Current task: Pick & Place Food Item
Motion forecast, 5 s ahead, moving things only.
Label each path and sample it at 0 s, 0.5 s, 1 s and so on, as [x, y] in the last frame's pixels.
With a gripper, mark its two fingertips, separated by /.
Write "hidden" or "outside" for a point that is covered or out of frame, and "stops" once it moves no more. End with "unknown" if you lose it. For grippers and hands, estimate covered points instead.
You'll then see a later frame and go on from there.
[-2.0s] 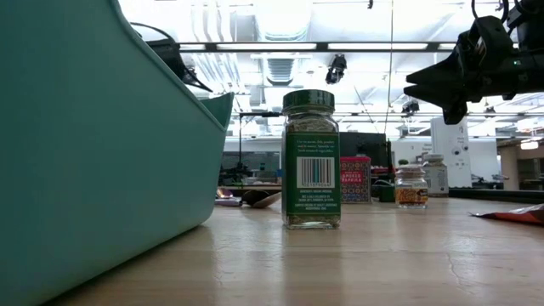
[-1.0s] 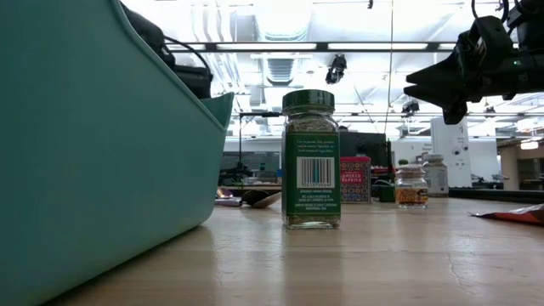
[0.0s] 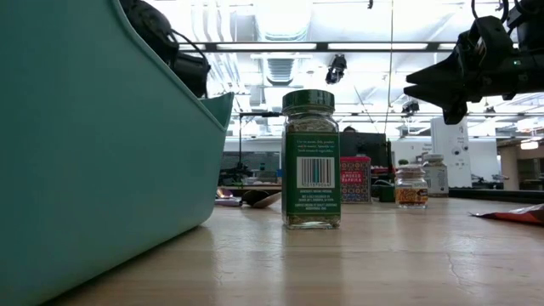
robot's left gripper: [119, 153]/[150, 161] [125, 158]/[157, 168] [126, 160]/[158, 170] [115, 166]/[147, 178] [116, 170]/[139, 178] [123, 171]/[136, 176] [127, 172]/[134, 175] [134, 170]/[141, 173] [138, 171]/[138, 171] [142, 169]/[142, 169] [152, 158]/[152, 158]

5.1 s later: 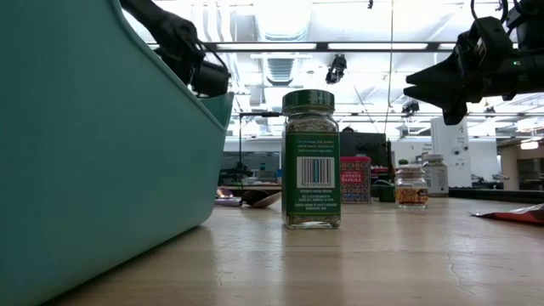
yellow snack bag: hidden hidden hidden hidden hidden [182, 12] [158, 10] [132, 10] [105, 21] [109, 37] [112, 44]
robot's left gripper: [154, 154]/[154, 154] [164, 129]/[164, 129] [177, 105]/[177, 105] [191, 62]/[191, 62] [197, 11]/[197, 11] outside outside outside outside outside outside

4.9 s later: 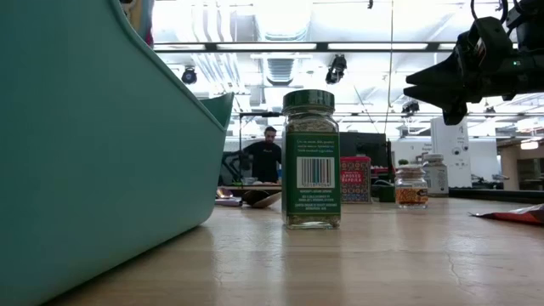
yellow snack bag: [110, 44] [120, 44] stops
robot's left gripper: outside outside outside outside outside [214, 49]/[234, 34] [206, 71]/[225, 61] [205, 78]/[220, 71] [216, 76]/[228, 69] [226, 81]/[239, 71] [240, 86]/[253, 74]

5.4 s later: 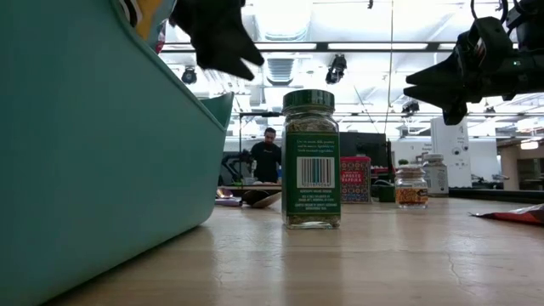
robot's left gripper: [255, 68]/[263, 52] [256, 21]/outside [299, 21]/outside [301, 55]/[308, 8] [308, 83]/[318, 44] [306, 100]/[317, 62] [312, 92]/[321, 48] [311, 87]/[317, 42] [310, 119]/[318, 85] [321, 109]/[332, 74] [323, 108]/[332, 77]

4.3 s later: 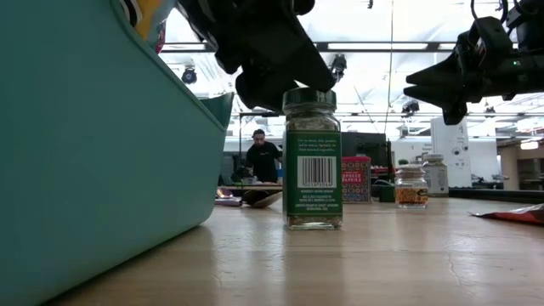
green-lidded spice jar: [312, 159] [312, 159] [312, 159] [313, 159] [314, 159] [278, 105] [241, 50] [212, 7] hidden hidden hidden
robot's left gripper: [323, 104]/[333, 66] [324, 108]/[335, 72] [322, 107]/[329, 86] [323, 106]/[329, 87] [323, 106]/[329, 86] [327, 83]/[334, 60] [300, 10]/outside outside outside outside [42, 70]/[58, 56]

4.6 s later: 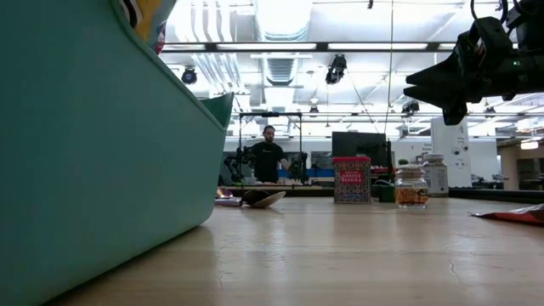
robot's left gripper: [21, 6]/outside [45, 78]/[63, 67] [94, 75]/[108, 66] [138, 92]/[150, 85] [112, 74]/[124, 61] [98, 64]/[111, 53] [150, 100]/[162, 92] [154, 130]/[165, 123] [152, 140]/[164, 132] [150, 140]/[170, 125] [182, 64]/[193, 31]

